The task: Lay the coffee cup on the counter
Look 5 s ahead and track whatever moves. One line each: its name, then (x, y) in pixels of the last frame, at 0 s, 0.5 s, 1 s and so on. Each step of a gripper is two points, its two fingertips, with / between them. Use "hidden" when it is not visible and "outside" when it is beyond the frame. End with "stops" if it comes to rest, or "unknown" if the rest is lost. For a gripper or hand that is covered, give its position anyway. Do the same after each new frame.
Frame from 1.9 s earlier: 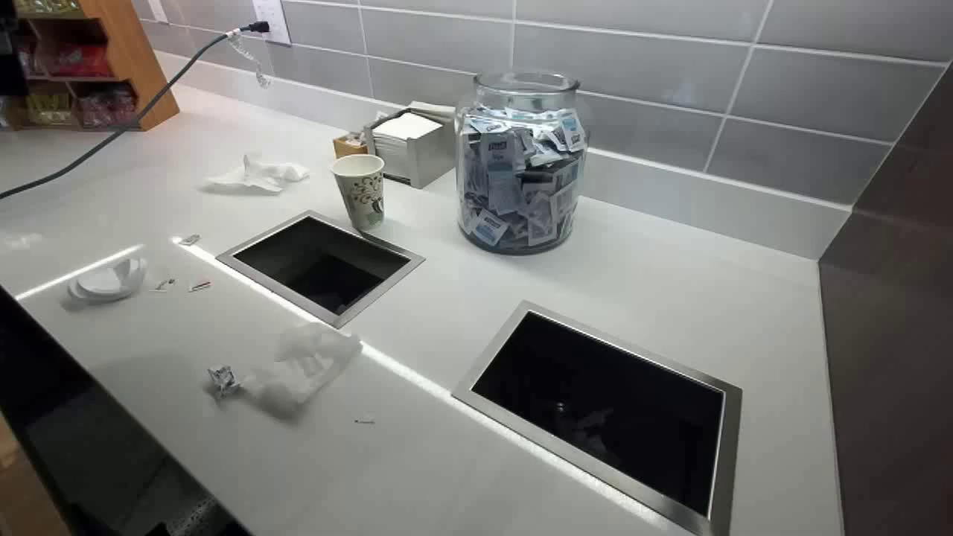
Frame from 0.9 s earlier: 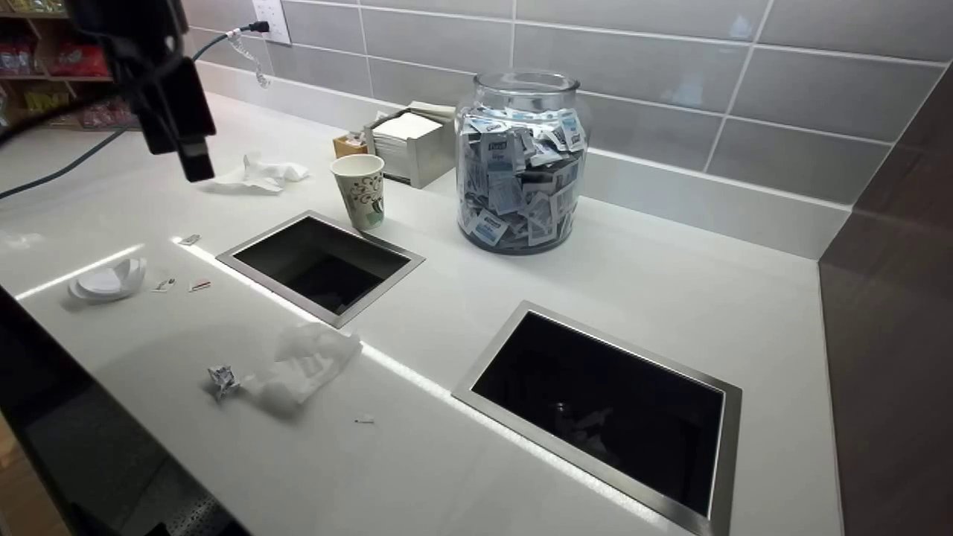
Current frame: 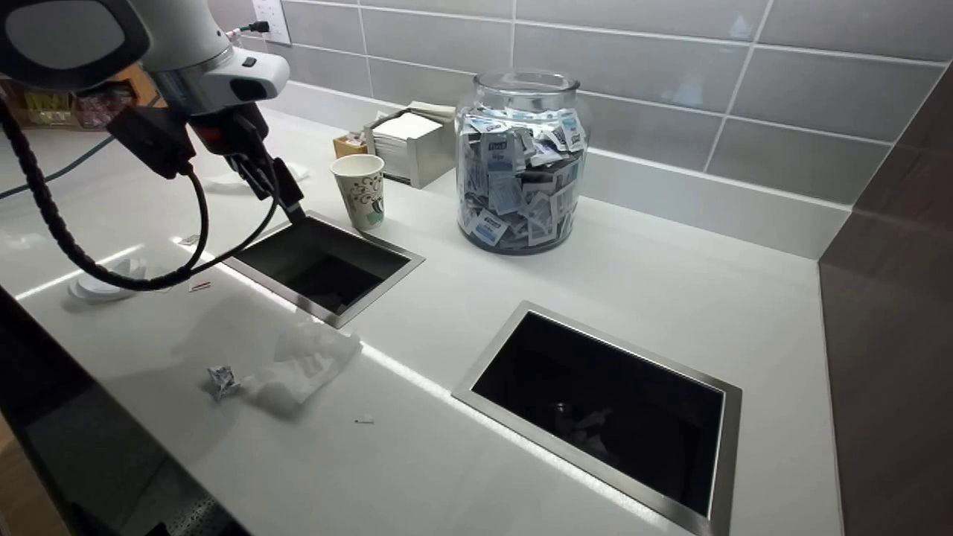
gripper: (298, 220)/(267, 199) (315, 220)/(283, 201) (329, 215)/(297, 201) (348, 221)/(316, 209) (367, 217)/(336, 206) (376, 215)/(345, 204) (380, 210)/(348, 202) (381, 209)/(354, 203) (380, 207)/(359, 203) (381, 207)/(358, 203) (382, 204)/(349, 199)

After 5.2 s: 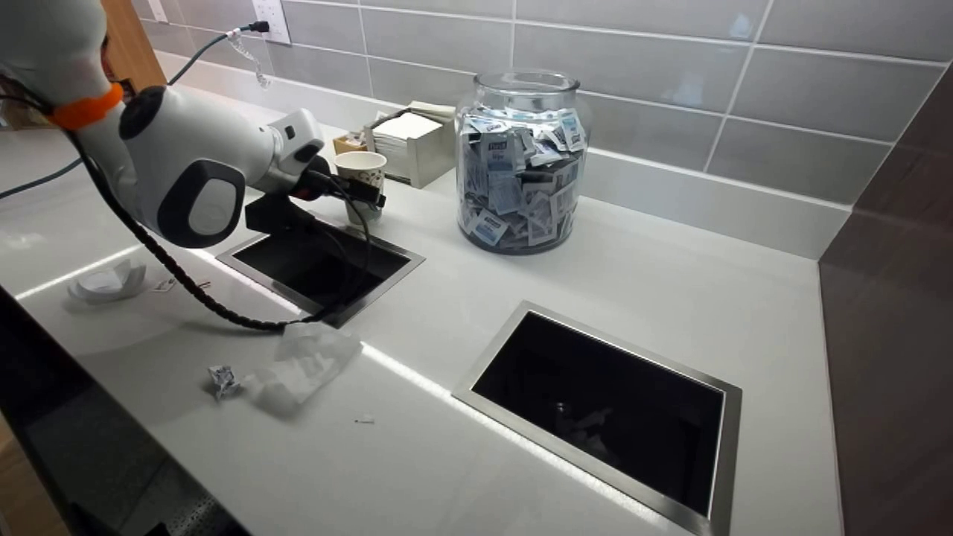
gripper: (381, 202)/(347, 197) (378, 199)/(344, 196) (376, 195)/(355, 194) (376, 196)/(362, 196) (377, 196)/(367, 196) (380, 196)/(364, 195) (388, 191)/(353, 188) (385, 187)/(355, 185) (377, 185)/(366, 184) (373, 184)/(369, 184) (371, 176)/(368, 175)

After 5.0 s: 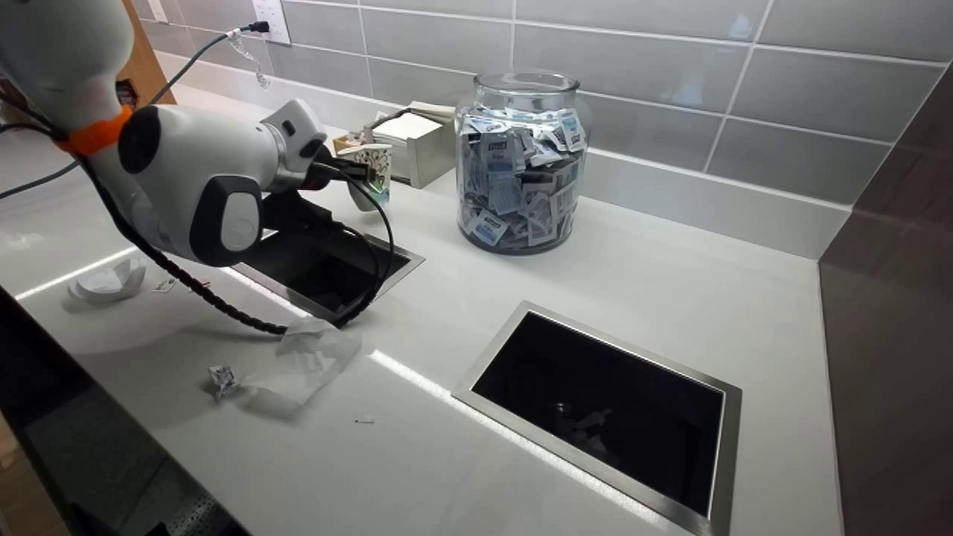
patterned paper coffee cup: (366, 177) (366, 181) (366, 186) (369, 186) (371, 185) (373, 183) (373, 181) (374, 178) (380, 176) (381, 183) (393, 195)
gripper: (371, 176)/(368, 175) (370, 168)/(366, 168) (379, 170)/(355, 166) (386, 177)/(349, 169) (387, 186)/(359, 177) (379, 182)/(371, 179) (376, 180)/(375, 180) (375, 173)/(373, 172) (379, 172)/(378, 172) (381, 179)/(380, 178) (393, 192)/(392, 192)

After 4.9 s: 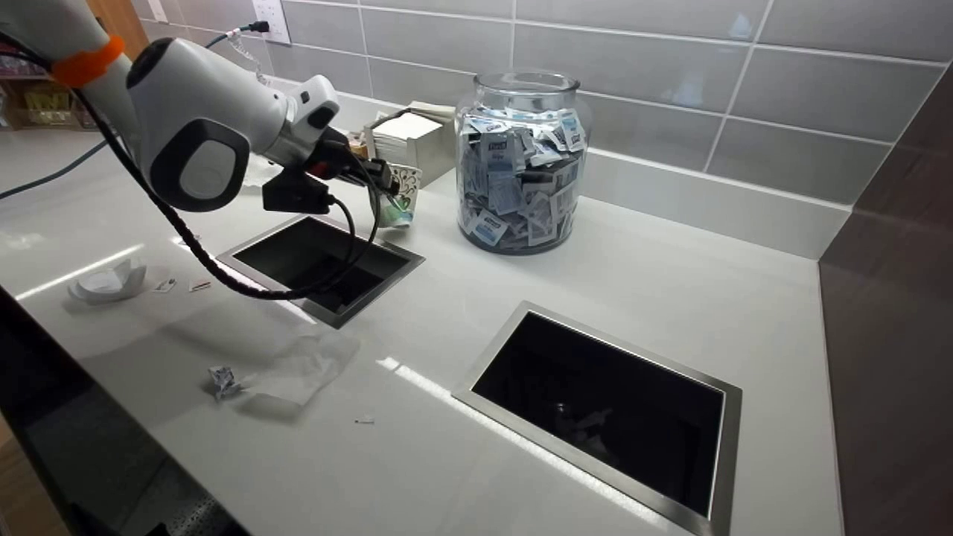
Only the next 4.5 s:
patterned paper coffee cup: (396, 195) (385, 195) (378, 195) (382, 202) (375, 203) stops
gripper: (395, 190)/(394, 190) (386, 191)/(385, 192) (384, 189)/(370, 193) (384, 187)/(354, 197) (373, 178)/(340, 183) (358, 145)/(325, 142) (360, 152)/(330, 141) (351, 166)/(323, 147) (359, 172)/(331, 151) (333, 135)/(306, 117)

